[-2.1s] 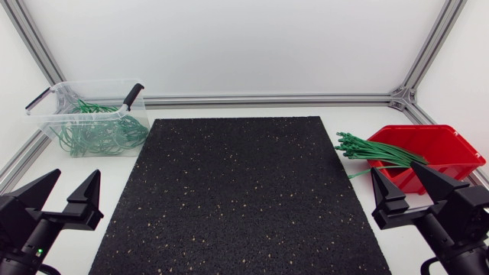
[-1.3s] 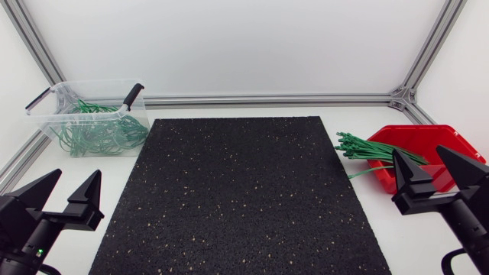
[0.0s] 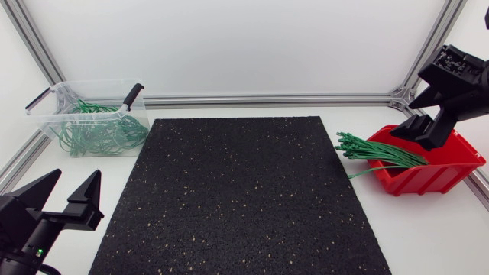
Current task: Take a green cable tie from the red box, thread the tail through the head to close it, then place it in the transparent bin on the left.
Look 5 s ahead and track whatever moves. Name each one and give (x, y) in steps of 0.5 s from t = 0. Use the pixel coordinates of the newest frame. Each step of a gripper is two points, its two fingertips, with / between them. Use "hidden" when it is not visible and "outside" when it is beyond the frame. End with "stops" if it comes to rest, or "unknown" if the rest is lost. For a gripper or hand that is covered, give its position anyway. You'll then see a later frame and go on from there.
green cable tie: (387, 167) (387, 167) (387, 167) (387, 167) (387, 167) (390, 169) (396, 166) (406, 150) (381, 167) (347, 193) (314, 215)
robot's right gripper: (386, 136)/(408, 107) (398, 156)/(395, 122) (390, 175)/(382, 151) (381, 180)/(376, 163) (374, 176)/(372, 165) (372, 172)/(372, 168) (374, 165)/(374, 164) (380, 137)/(380, 137) (357, 128)/(357, 128) (315, 164)/(315, 164) (287, 187)/(287, 187)

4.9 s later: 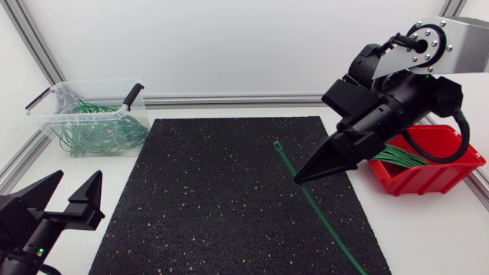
green cable tie: (320, 214) (287, 218) (265, 216) (250, 210) (245, 208) (244, 208) (243, 209) (243, 209) (242, 207) stops
robot's left gripper: (64, 172)/(106, 173) (79, 176)/(114, 178) (107, 161)/(126, 165) (138, 151)/(138, 163) (185, 142)/(178, 159) (229, 139)/(227, 157) (234, 135)/(236, 146) (236, 137)/(237, 141) (236, 136)/(236, 137) stops
robot's right gripper: (293, 184)/(293, 184) (264, 193)/(264, 193) (248, 185)/(248, 185) (234, 168)/(234, 168) (227, 168)/(227, 168) (231, 166)/(231, 166) stops

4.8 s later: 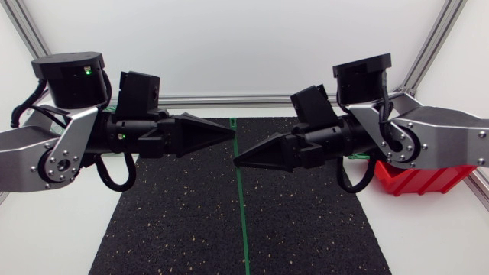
green cable tie: (242, 206) (238, 205) (224, 197) (210, 188) (206, 181) (208, 177) (208, 175) (206, 181) (206, 183) (206, 186) (207, 189)
robot's left gripper: (236, 136)/(236, 136) (237, 135)/(237, 135) (213, 112)/(214, 112) (188, 100)/(188, 100) (194, 99)/(194, 99) (197, 98)/(197, 98) (200, 97)/(200, 97) (205, 105)/(205, 105) (205, 107)/(205, 107) (207, 111)/(207, 111) (209, 114)/(209, 114)
robot's right gripper: (231, 163)/(231, 163) (229, 163)/(229, 163) (248, 151)/(250, 148) (250, 176)/(255, 151) (260, 167)/(272, 137) (255, 158)/(261, 117) (238, 166)/(233, 127) (215, 202)/(198, 177) (216, 232)/(201, 219) (208, 239)/(200, 234) (204, 240)/(202, 239)

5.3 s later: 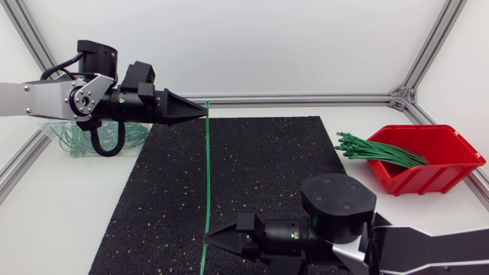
green cable tie: (209, 190) (211, 193) (214, 199) (218, 207) (220, 213) (223, 218) (231, 218) (241, 211) (243, 199) stops
robot's left gripper: (209, 114)/(209, 114) (208, 125)/(208, 125) (212, 145)/(212, 145) (221, 153)/(221, 153) (234, 159)/(234, 159) (230, 155)/(230, 155) (230, 150)/(230, 151) stops
robot's right gripper: (203, 239)/(202, 238) (202, 235)/(202, 235) (203, 232)/(203, 232) (205, 247)/(205, 247) (208, 245)/(208, 245) (200, 232)/(200, 232) (207, 202)/(207, 202) (220, 194)/(220, 194) (227, 184)/(227, 184) (229, 180)/(229, 180) (229, 178)/(229, 178)

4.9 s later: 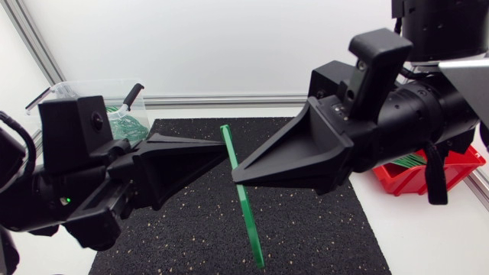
green cable tie: (243, 198) (242, 196) (242, 196) (244, 198) (244, 199) (244, 205) (246, 214) (244, 213) (244, 208) (244, 203) (239, 220)
robot's left gripper: (233, 150)/(233, 150) (232, 147)/(232, 147) (232, 147)/(232, 147) (234, 149)/(234, 149) (235, 150)/(235, 151) (234, 158)/(235, 159) (241, 179)/(242, 179) (234, 169)/(234, 170) (238, 177)/(238, 177) (233, 171)/(233, 172) (232, 187)/(232, 188)
robot's right gripper: (228, 179)/(228, 179) (229, 178)/(229, 178) (228, 182)/(228, 182) (230, 184)/(230, 184) (230, 184)/(230, 184) (229, 184)/(229, 184) (228, 184)/(228, 184) (228, 185)/(228, 185) (228, 186)/(228, 186) (230, 177)/(233, 186) (232, 153)/(237, 170)

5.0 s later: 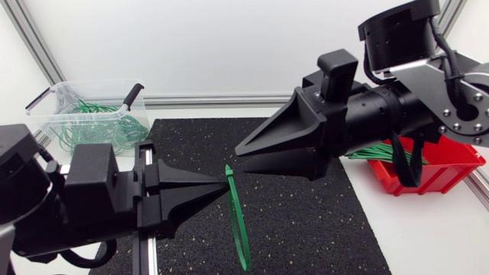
green cable tie: (239, 220) (236, 221) (235, 222) (234, 224) (234, 224) (232, 216) (231, 208) (232, 211) (234, 215) (236, 218) (238, 226)
robot's left gripper: (232, 187)/(232, 188) (230, 190)/(230, 190) (229, 191)/(229, 192) (228, 192)/(228, 193) (228, 193)/(228, 193) (222, 180)/(222, 180) (223, 176)/(223, 177) (223, 177)/(223, 177) (227, 182)/(227, 183) (234, 190)/(234, 191) (235, 200)/(235, 201)
robot's right gripper: (232, 153)/(237, 170) (218, 173)/(226, 186) (218, 176)/(223, 183) (216, 175)/(219, 180) (222, 165)/(226, 172) (224, 174)/(229, 184) (220, 193)/(226, 201) (220, 197)/(224, 202) (222, 198)/(222, 199) (225, 194)/(225, 194) (227, 192)/(227, 192)

